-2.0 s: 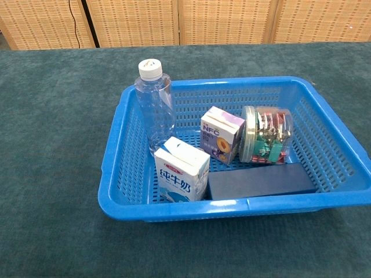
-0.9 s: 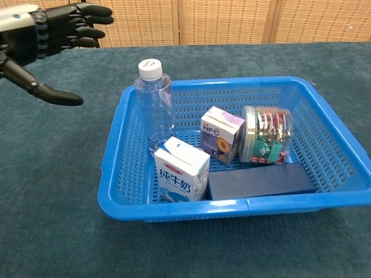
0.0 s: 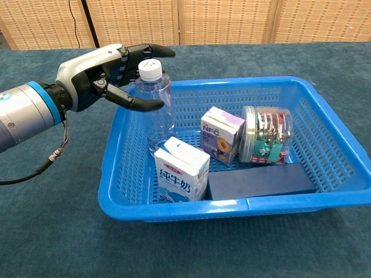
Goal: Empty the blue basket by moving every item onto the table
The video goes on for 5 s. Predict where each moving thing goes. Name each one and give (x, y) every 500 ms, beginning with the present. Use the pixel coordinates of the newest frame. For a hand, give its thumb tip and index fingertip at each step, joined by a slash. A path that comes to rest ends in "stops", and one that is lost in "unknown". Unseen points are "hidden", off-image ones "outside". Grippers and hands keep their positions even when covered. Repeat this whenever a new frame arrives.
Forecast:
clear plastic bottle: (157, 110) (151, 90) (138, 26) (82, 0) (79, 50) (60, 82) stops
white milk carton: (181, 173) (181, 173) (181, 173) (181, 173) (181, 173) (181, 173) (181, 173) (181, 173) (181, 173) (180, 117) (105, 59)
left robot hand: (163, 104)/(174, 54) (156, 72)/(167, 56) outside outside (88, 1)/(96, 0) outside (100, 127)/(177, 37) (135, 186)/(217, 110) (164, 181)/(217, 140) (170, 121)/(202, 84) (97, 59)/(113, 24)

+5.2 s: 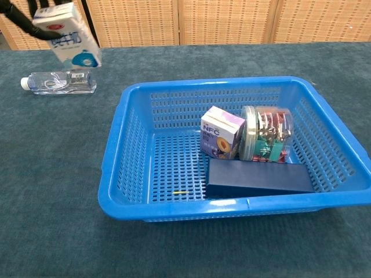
white milk carton: (68, 37) (43, 89) (26, 98) stops
purple juice carton: (221, 135) (221, 135) (221, 135) (221, 135) (221, 135) (216, 124) (186, 68) (97, 26) (76, 87) (68, 93) (68, 93)
left robot hand: (61, 36)/(70, 2) (58, 67)/(60, 2) (127, 118)/(184, 28) (179, 143)/(228, 68) (212, 151)/(247, 94) (209, 131)/(224, 103) (178, 71)/(191, 45) (83, 17)/(97, 2) (48, 68)/(66, 8) outside outside

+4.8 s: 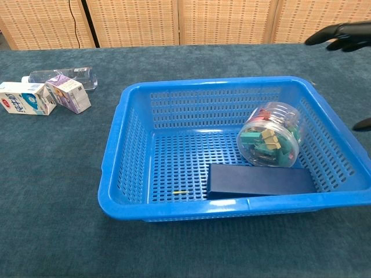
clear jar of binder clips: (271, 136) (271, 136) (271, 136) (271, 134) (254, 53) (249, 23) (237, 57) (229, 79) stops
right robot hand: (354, 128)/(306, 43) (268, 151)/(227, 72) (267, 152)/(233, 81) (263, 148)/(244, 107) (242, 67)/(228, 24) (238, 33)/(226, 0) (227, 50)/(208, 2) (226, 85)/(192, 25) (238, 154)/(189, 83) (239, 187)/(188, 126) (236, 192)/(188, 134)

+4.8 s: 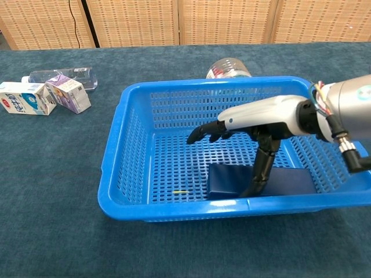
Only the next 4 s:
dark blue box: (260, 185) (259, 178) (258, 171) (259, 165) (260, 156) (260, 106) (299, 29) (339, 57) (339, 93)
right robot hand: (239, 198)/(188, 142) (233, 182)/(189, 122) (230, 171)/(192, 107) (243, 175)/(206, 113) (248, 166)/(221, 117) (248, 117)/(221, 67) (285, 39)/(264, 0) (327, 60)/(310, 32) (328, 75)/(307, 27)

